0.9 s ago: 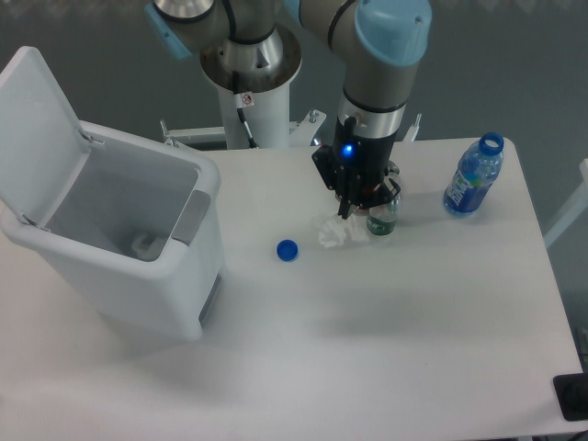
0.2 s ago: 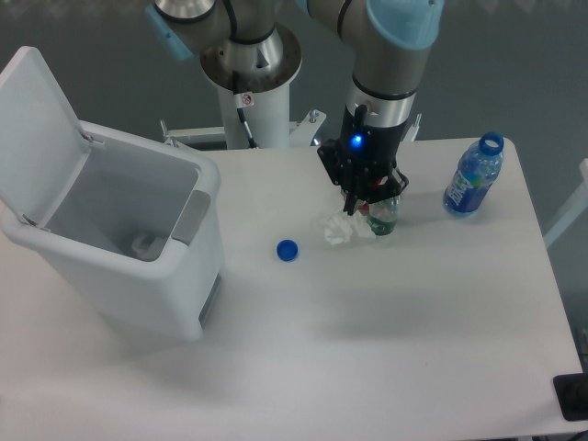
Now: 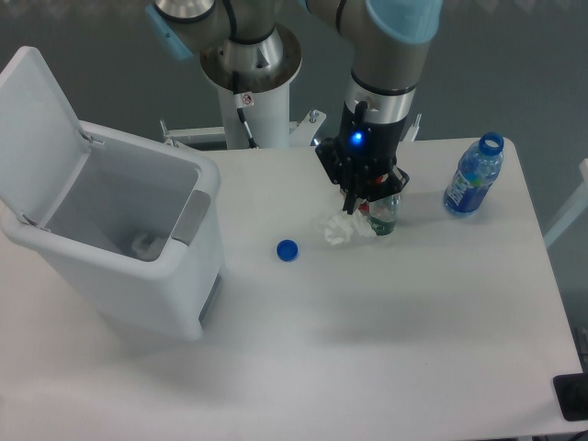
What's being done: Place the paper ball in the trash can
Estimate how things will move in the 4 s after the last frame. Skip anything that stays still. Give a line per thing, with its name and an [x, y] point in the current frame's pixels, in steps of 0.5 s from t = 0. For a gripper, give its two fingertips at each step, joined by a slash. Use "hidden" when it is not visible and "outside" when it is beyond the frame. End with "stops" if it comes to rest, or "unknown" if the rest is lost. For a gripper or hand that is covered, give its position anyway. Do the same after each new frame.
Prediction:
white crumpled paper ball: [345, 229] [330, 203] [306, 165] [258, 138] [200, 148] [142, 172] [115, 189] hidden [142, 253]
gripper: [349, 207]/[349, 207] [328, 190]/[328, 190] [310, 140]/[310, 140] [261, 113]/[261, 113] [198, 116]/[198, 116] [137, 150]/[137, 150] [123, 174]/[117, 171] [142, 183]/[91, 158] [199, 188]/[135, 163]

